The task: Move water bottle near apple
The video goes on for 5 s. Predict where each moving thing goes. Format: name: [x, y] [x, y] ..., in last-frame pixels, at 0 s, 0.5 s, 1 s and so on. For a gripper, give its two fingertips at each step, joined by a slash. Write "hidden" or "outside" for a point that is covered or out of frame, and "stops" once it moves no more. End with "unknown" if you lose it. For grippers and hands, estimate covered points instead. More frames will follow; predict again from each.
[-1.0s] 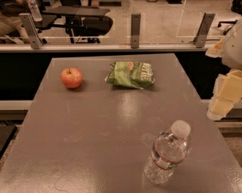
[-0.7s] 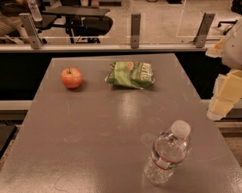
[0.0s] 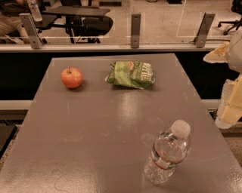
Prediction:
clear plastic water bottle: [168, 153] [168, 153] [168, 153] [168, 153] [168, 153] [166, 151] [163, 145] [139, 116] [109, 90] [92, 77] [86, 74]
robot gripper: [204, 60]/[220, 126] [192, 73]/[219, 147] [171, 89]/[206, 173] [159, 96]/[203, 186] [151, 111]/[191, 189] [145, 124]/[173, 182] [143, 127]/[161, 165] [120, 100]/[132, 132] [92, 74]/[97, 102] [77, 62]/[79, 86] [73, 60]/[74, 81]

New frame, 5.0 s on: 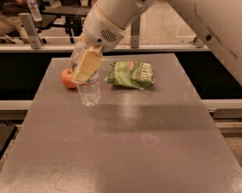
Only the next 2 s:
clear plastic water bottle: [86, 74] [83, 72] [82, 71] [80, 72] [79, 72]
robot gripper: [73, 60]/[74, 81] [71, 58]/[72, 78] [70, 58]/[70, 77] [69, 58]/[69, 77] [68, 59]/[68, 77]

